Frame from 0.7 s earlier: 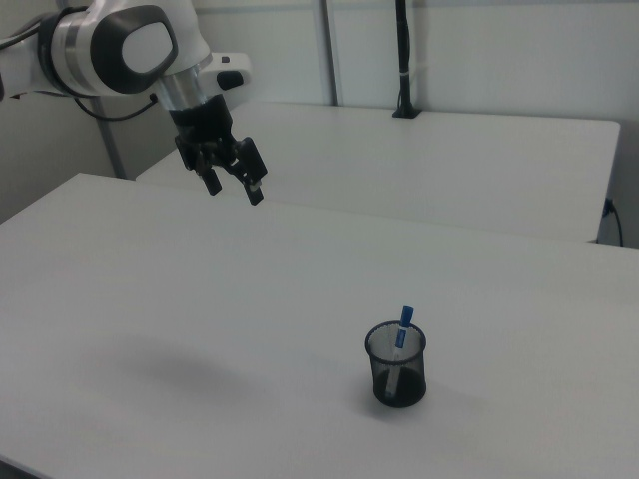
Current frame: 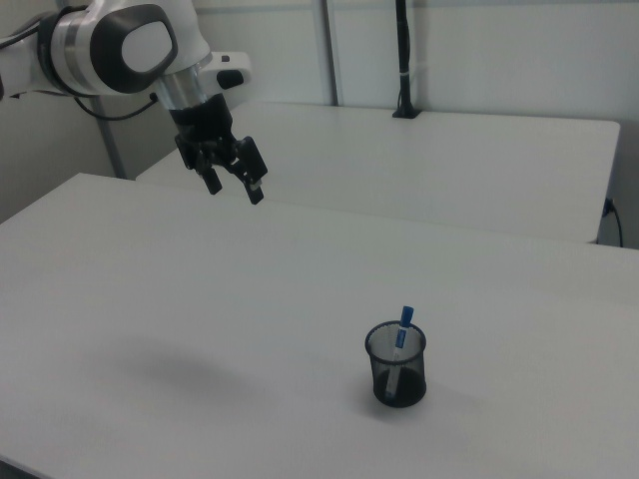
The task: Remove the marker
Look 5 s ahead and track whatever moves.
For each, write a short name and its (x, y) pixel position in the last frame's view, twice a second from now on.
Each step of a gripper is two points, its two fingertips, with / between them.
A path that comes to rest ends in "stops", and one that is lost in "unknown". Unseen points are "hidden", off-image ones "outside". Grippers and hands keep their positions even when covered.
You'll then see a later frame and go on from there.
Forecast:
blue and white marker: (398, 352) (398, 352) (398, 352) (399, 352) (400, 351) (402, 350) (398, 331) (370, 301) (306, 295) (258, 295) (263, 316)
gripper: (258, 200)/(220, 192) (282, 206)/(234, 206) (352, 232)/(301, 230) (415, 285)/(367, 278) (434, 315)/(390, 307) (422, 321)/(410, 317) (424, 300)/(415, 298) (399, 242)/(390, 239) (306, 228)/(296, 226) (282, 272)/(273, 271) (290, 303)/(282, 301)

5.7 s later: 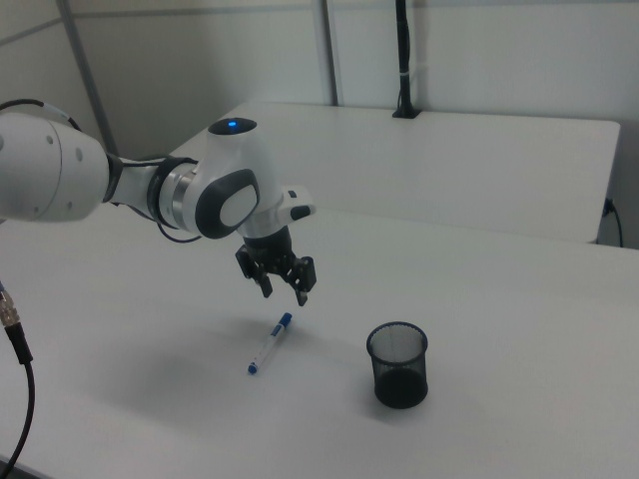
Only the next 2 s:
gripper: (303, 302)/(271, 295) (300, 268)/(260, 257) (270, 220)/(233, 204) (246, 208)/(209, 193) (253, 209)/(214, 195)

